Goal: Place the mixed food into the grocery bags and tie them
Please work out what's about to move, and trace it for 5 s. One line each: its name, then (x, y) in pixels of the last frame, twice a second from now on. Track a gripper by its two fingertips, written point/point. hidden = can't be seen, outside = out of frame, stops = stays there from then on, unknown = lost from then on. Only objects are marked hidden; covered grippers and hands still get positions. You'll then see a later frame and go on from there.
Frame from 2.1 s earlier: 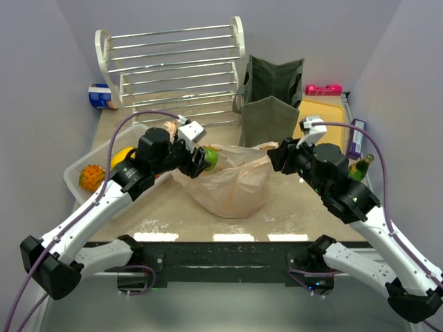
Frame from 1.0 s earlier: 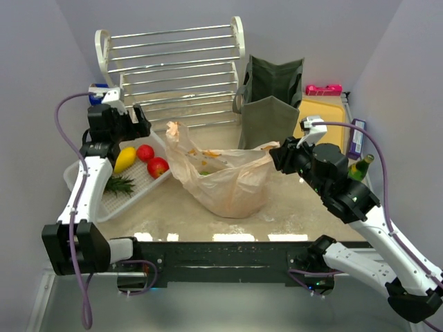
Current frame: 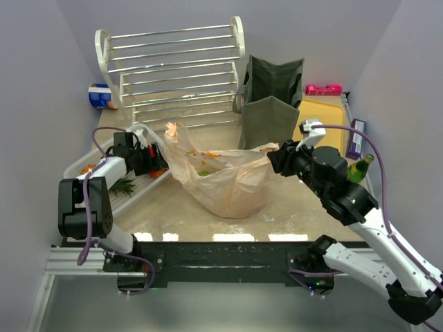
peach plastic grocery bag: (221, 177) (222, 177) (223, 177) (224, 178) (224, 178) (222, 181) (219, 185) (216, 188) (209, 192) (209, 192) (211, 184)
red apple: (158, 167) (142, 135) (199, 131) (218, 152) (213, 157) hidden hidden hidden hidden hidden hidden
robot's left gripper: (153, 170)/(167, 167) (132, 130)/(153, 133) (202, 123)/(218, 143) (217, 142)/(227, 164) (211, 148)/(220, 168) (204, 148)/(215, 166) (205, 143)/(218, 164) (191, 128)/(210, 149) (156, 125)/(184, 137) (134, 155)/(162, 161) (148, 165)/(169, 170)
robot's right gripper: (268, 152)/(277, 151) (267, 153)/(277, 151) (267, 150)/(275, 149) (272, 148)/(280, 147) (273, 148)/(281, 147) (273, 148)/(281, 147) (269, 149)/(282, 148) (260, 151)/(277, 147) (243, 161)/(261, 144) (234, 187)/(244, 159) (225, 193)/(235, 167)

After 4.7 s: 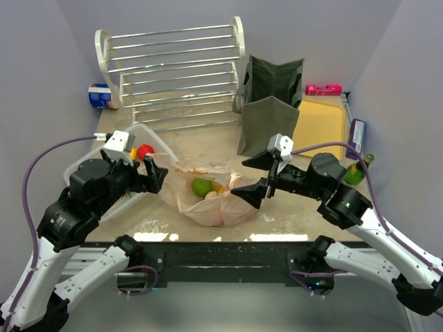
peach plastic grocery bag: (209, 192) (212, 179) (215, 165) (220, 176) (222, 181) (222, 181) (222, 181) (222, 181) (223, 181) (226, 181) (227, 181)
red apple: hidden hidden (211, 169) (214, 177) (215, 181) (215, 181) (215, 181) (215, 181) hidden hidden hidden
robot's left gripper: (140, 162)/(167, 169) (160, 168)/(160, 168) (160, 127)/(160, 127) (184, 137)/(184, 137) (169, 117)/(194, 129) (137, 90)/(167, 97) (144, 98)/(172, 105) (145, 98)/(173, 106) (148, 101)/(175, 113) (174, 122)/(190, 150) (197, 124)/(204, 152)
robot's right gripper: (231, 190)/(241, 163) (226, 180)/(227, 177) (257, 120)/(257, 120) (254, 128)/(262, 124) (238, 117)/(263, 94) (186, 154)/(195, 124) (181, 149)/(187, 116) (182, 156)/(184, 131) (187, 141)/(187, 141) (202, 130)/(202, 130) (199, 140)/(199, 139)

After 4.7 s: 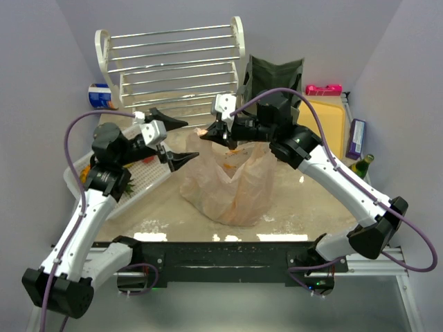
peach plastic grocery bag: (227, 181) (228, 181) (228, 181) (228, 181) (228, 182) (236, 166) (230, 176) (231, 180) stops
robot's left gripper: (188, 124)/(198, 152) (207, 130)/(211, 158) (215, 153)/(215, 154) (214, 151)/(214, 151) (213, 151)/(213, 151) (199, 141)/(199, 141) (200, 147)/(200, 147) (203, 153)/(203, 153) (202, 149)/(202, 149) stops
robot's right gripper: (201, 135)/(201, 135) (199, 140)/(199, 140) (199, 138)/(199, 138) (244, 124)/(269, 104) (246, 137)/(270, 123) (280, 115)/(281, 115) (267, 134)/(267, 134) (241, 154)/(260, 134) (268, 143)/(287, 129) (268, 161)/(278, 153) (265, 167)/(277, 159)

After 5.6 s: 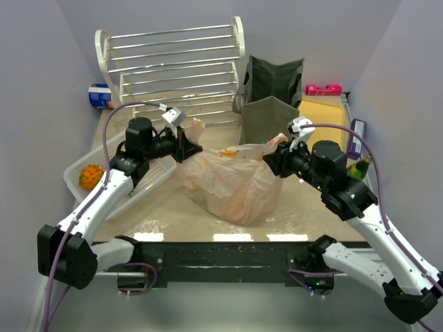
peach plastic grocery bag: (233, 181) (231, 170) (226, 171) (226, 171) (226, 171) (226, 172) (226, 176) (226, 183) stops
robot's left gripper: (202, 148)/(202, 148) (197, 143)/(197, 143) (194, 143)/(194, 143) (193, 142)/(193, 142) (192, 142)/(192, 142) (194, 143)/(194, 143) (206, 149)/(206, 149) (217, 160)/(217, 160) (204, 151)/(213, 169) (209, 148)/(216, 167) (218, 153)/(221, 167)
robot's right gripper: (264, 156)/(269, 153) (277, 138)/(277, 138) (262, 144)/(267, 141) (270, 158)/(294, 138) (258, 163)/(280, 143) (259, 149)/(277, 134) (245, 152)/(245, 151) (225, 168)/(225, 167) (222, 169)/(222, 169) stops

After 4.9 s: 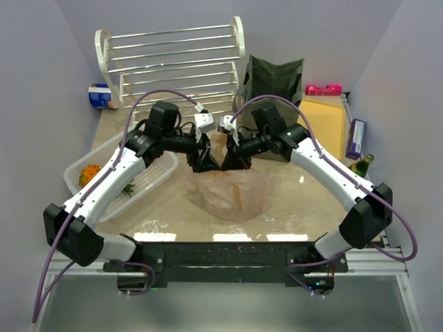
peach plastic grocery bag: (227, 185) (227, 186) (228, 187) (228, 187) (228, 187) (228, 187) (226, 192) stops
robot's left gripper: (217, 151)/(221, 167) (222, 161)/(222, 161) (222, 163)/(222, 163) (222, 164)/(222, 164) (220, 160)/(221, 162) (221, 161)/(221, 161) (220, 162)/(220, 162) (219, 164)/(220, 166) (220, 168)/(221, 178) (223, 169)/(224, 170) (220, 169)/(220, 169)
robot's right gripper: (221, 168)/(221, 168) (226, 169)/(226, 166) (229, 152)/(238, 133) (224, 140)/(224, 140) (231, 142)/(232, 141) (236, 143)/(236, 142) (221, 177)/(221, 177) (221, 175)/(221, 174) (223, 178)/(223, 178) (223, 179)/(223, 179) (227, 188)/(236, 175)

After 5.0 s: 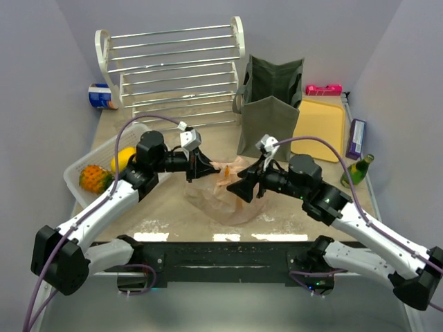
robot's left gripper: (220, 169)/(220, 169) (223, 174)/(223, 174) (222, 175)/(222, 175) (226, 180)/(226, 180) (228, 183)/(228, 183) (230, 186)/(230, 186) (218, 170)/(231, 192) (206, 166)/(223, 181) (229, 187)/(231, 190) (213, 171)/(223, 183) (219, 177)/(226, 184)
robot's right gripper: (227, 187)/(237, 174) (229, 169)/(235, 177) (223, 174)/(229, 189) (221, 169)/(224, 184) (224, 168)/(226, 177) (225, 170)/(225, 171) (225, 161)/(225, 161) (226, 162)/(227, 162) (228, 158)/(229, 158) (222, 161)/(222, 161) (220, 165)/(220, 165)

